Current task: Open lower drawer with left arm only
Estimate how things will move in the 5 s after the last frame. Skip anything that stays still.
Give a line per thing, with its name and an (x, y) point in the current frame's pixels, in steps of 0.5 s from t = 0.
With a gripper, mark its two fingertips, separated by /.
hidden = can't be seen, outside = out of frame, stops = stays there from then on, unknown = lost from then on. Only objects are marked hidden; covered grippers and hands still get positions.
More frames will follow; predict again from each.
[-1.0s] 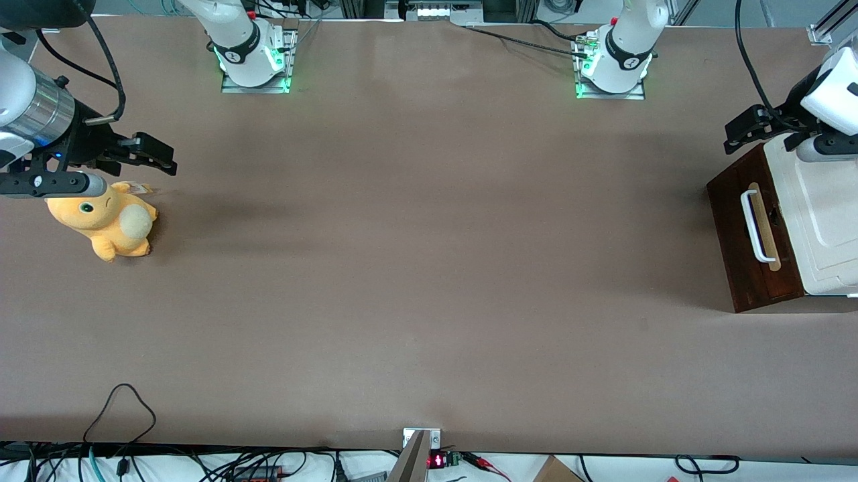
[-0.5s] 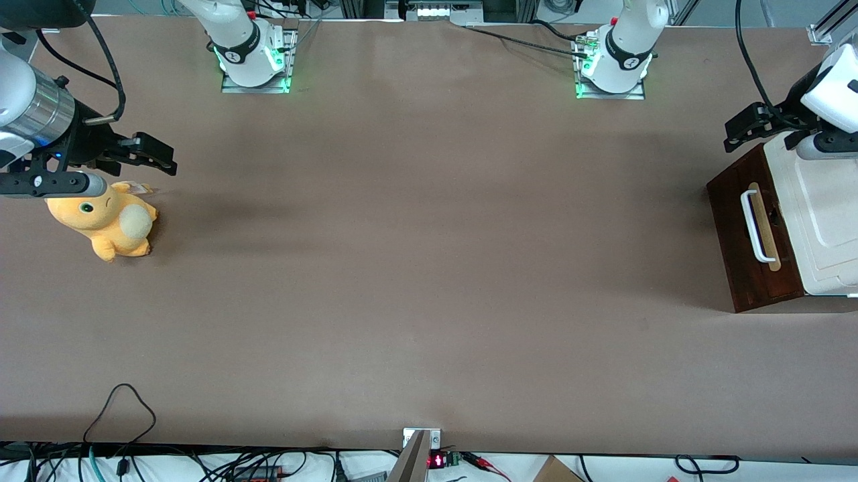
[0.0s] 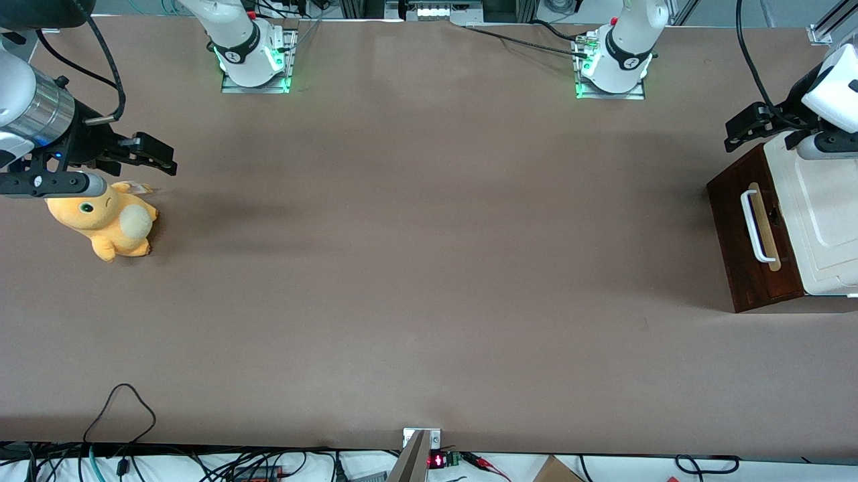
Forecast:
gripper: (729, 147)/(785, 145) (725, 147)/(780, 145) (713, 155)/(772, 147) (698, 173)/(748, 156) (698, 184)/(736, 170) (715, 199)/(746, 188) (730, 208)/(759, 198) (735, 212)/(763, 203) (746, 215)/(767, 209) stops

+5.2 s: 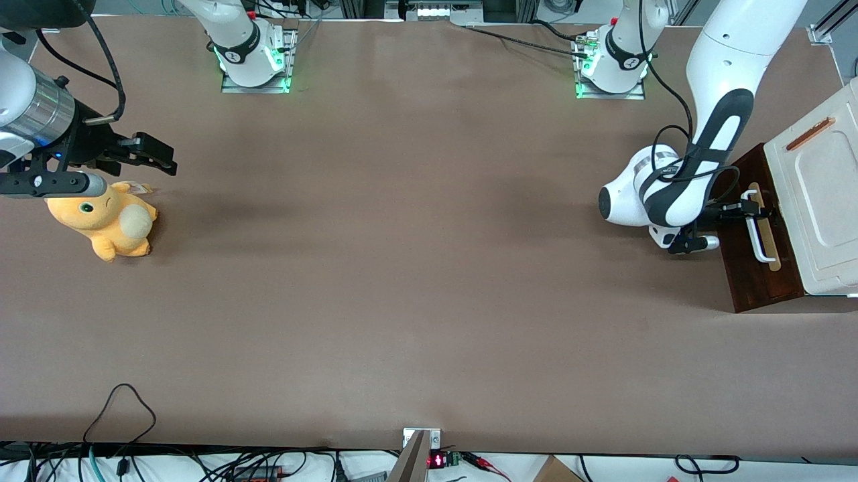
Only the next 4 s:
wooden drawer with white handle: (803, 226) (803, 226) (802, 226) (792, 226) (773, 227) (755, 229) (747, 229) stops
gripper: (750, 218)/(768, 213) (754, 219)/(765, 216) (755, 219)/(762, 217) (740, 222)/(747, 220) (696, 224)/(703, 223) (685, 225)/(699, 222) (642, 218)/(682, 210) (646, 182)/(697, 173) (683, 148)/(739, 146)

